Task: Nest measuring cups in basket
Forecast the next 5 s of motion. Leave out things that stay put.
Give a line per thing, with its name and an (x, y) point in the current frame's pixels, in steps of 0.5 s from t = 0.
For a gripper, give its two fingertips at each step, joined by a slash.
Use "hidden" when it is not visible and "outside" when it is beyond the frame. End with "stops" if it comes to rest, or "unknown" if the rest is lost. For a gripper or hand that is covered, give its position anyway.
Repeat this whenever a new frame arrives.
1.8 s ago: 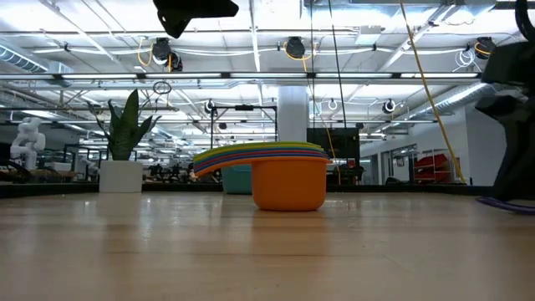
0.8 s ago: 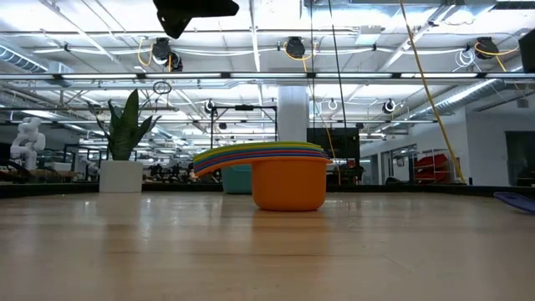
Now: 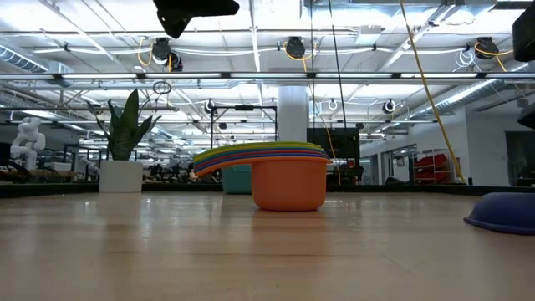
purple measuring cup: (508, 213) (507, 213) (502, 214) (497, 215) (495, 216) (495, 216) (494, 216) hidden hidden hidden hidden
robot's left gripper: (237, 8)/outside (237, 8)/outside (238, 6)/outside (239, 5)/outside (241, 6)/outside (240, 21)/(238, 1) (249, 20)/(249, 1) (249, 21)/(249, 0) (256, 4)/outside outside outside

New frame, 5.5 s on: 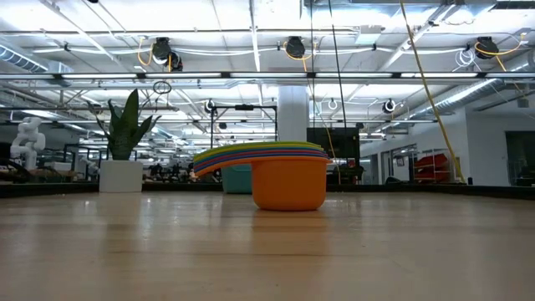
robot's left gripper: outside outside outside outside (273, 4)/(273, 4) (263, 26)/(263, 25) (265, 34)/(265, 34) (267, 34)/(266, 33) (275, 27)/(275, 13) outside outside

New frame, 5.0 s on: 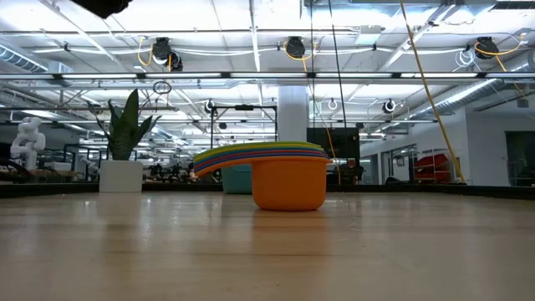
purple measuring cup: hidden hidden hidden hidden hidden hidden hidden hidden hidden (289, 23) (269, 63)
robot's left gripper: outside outside outside outside outside outside outside outside outside outside (216, 55)/(216, 52)

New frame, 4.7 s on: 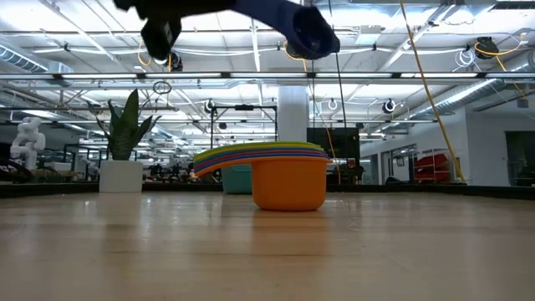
purple measuring cup: (289, 23) (256, 90) (269, 93) (273, 101) (277, 109) (275, 120) (271, 134) (266, 148) stops
robot's left gripper: outside (210, 76)/(210, 75) (220, 76)/(220, 74) (234, 96)/(234, 94) (239, 77)/(239, 75) (222, 111)/(222, 108) (224, 112)/(224, 101) (227, 139)/(229, 120) (223, 81)/(219, 56) (214, 114)/(217, 115) (218, 147)/(222, 151)

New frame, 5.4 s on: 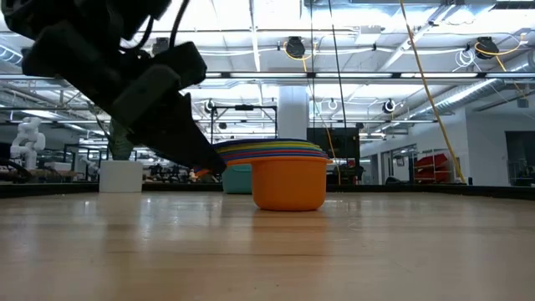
purple measuring cup: (266, 148) (265, 148) (265, 148) (265, 148) (265, 148) (265, 148) (265, 148) (267, 148) (279, 118) (283, 108) (275, 107)
stack of colorful measuring cups: (277, 173) (276, 173) (276, 173) (276, 173) (276, 173) (276, 173) (276, 173) (279, 173) (289, 141) (290, 125) (280, 121)
robot's left gripper: (218, 170)/(222, 169) (218, 175)/(219, 173) (218, 175)/(219, 173) (219, 173)/(221, 170) (218, 160)/(222, 159) (215, 178)/(221, 182) (220, 180)/(227, 182) (226, 177)/(229, 179) (245, 141)/(247, 141) (256, 129)/(258, 128) (255, 121)/(257, 121)

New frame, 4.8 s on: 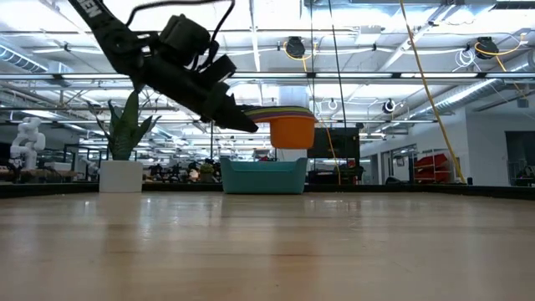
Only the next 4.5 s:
purple measuring cup: (279, 111) (269, 100) (268, 116) (271, 133) (272, 145) (272, 148) (271, 151) (270, 159) (268, 163) (267, 165)
stack of colorful measuring cups: (285, 126) (273, 112) (273, 127) (274, 144) (275, 156) (274, 158) (274, 162) (272, 168) (272, 173) (272, 175)
robot's left gripper: (255, 128)/(257, 128) (249, 113)/(252, 114) (248, 127)/(250, 128) (251, 144)/(252, 145) (254, 152)/(256, 153) (251, 155)/(253, 156) (254, 151)/(256, 152) (253, 166)/(255, 167) (251, 167)/(254, 168) (249, 159)/(254, 161)
robot's right gripper: outside (390, 9)/(391, 3) (385, 26)/(388, 17) (375, 24)/(378, 16) (374, 27)/(378, 19) stops

